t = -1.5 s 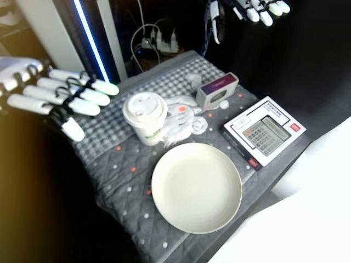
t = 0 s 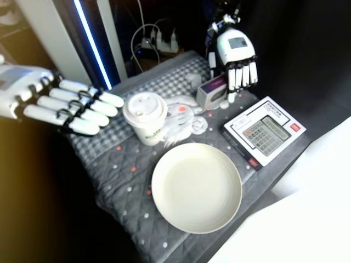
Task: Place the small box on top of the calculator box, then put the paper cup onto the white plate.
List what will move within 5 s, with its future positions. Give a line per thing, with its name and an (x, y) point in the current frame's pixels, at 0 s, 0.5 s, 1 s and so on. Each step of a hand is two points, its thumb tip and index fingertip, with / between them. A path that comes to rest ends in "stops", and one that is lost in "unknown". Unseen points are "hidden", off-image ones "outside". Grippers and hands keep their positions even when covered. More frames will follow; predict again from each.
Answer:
small white and purple box: (217, 91) (248, 79) (268, 94) (262, 114) stops
left robot hand: (70, 131)/(122, 103) (72, 134)/(125, 106) (77, 138)/(127, 111) (80, 140)/(128, 114) (78, 139)/(127, 112) (79, 141)/(127, 108) (95, 140)/(136, 96) (116, 127)/(153, 80) (138, 126)/(170, 87) (155, 127)/(179, 96) (158, 133)/(183, 97)
right robot hand: (213, 78)/(231, 101) (240, 68)/(263, 84) (257, 87)/(282, 97) (250, 102)/(308, 121) (235, 87)/(297, 98) (226, 67)/(274, 67) (226, 66)/(266, 63) (227, 66)/(266, 64) (229, 65)/(270, 62) (229, 65)/(272, 62) (230, 65)/(274, 61)

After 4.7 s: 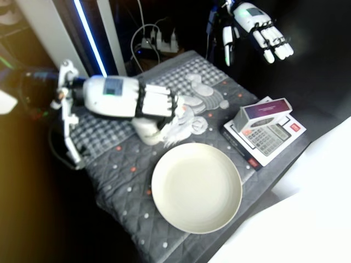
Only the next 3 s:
white paper cup with lid: (146, 118) (150, 127) (168, 149) (177, 154) (184, 155) stops
left robot hand: (160, 128)/(182, 100) (157, 137)/(184, 95) (167, 163)/(202, 130) (181, 174)/(218, 142) (197, 180)/(233, 147) (194, 185)/(232, 139) (191, 135)/(214, 81)
right robot hand: (228, 65)/(271, 62) (231, 65)/(276, 61) (228, 69)/(270, 68) (227, 70)/(268, 70) (226, 71)/(268, 71) (226, 71)/(269, 71) (227, 67)/(269, 66)

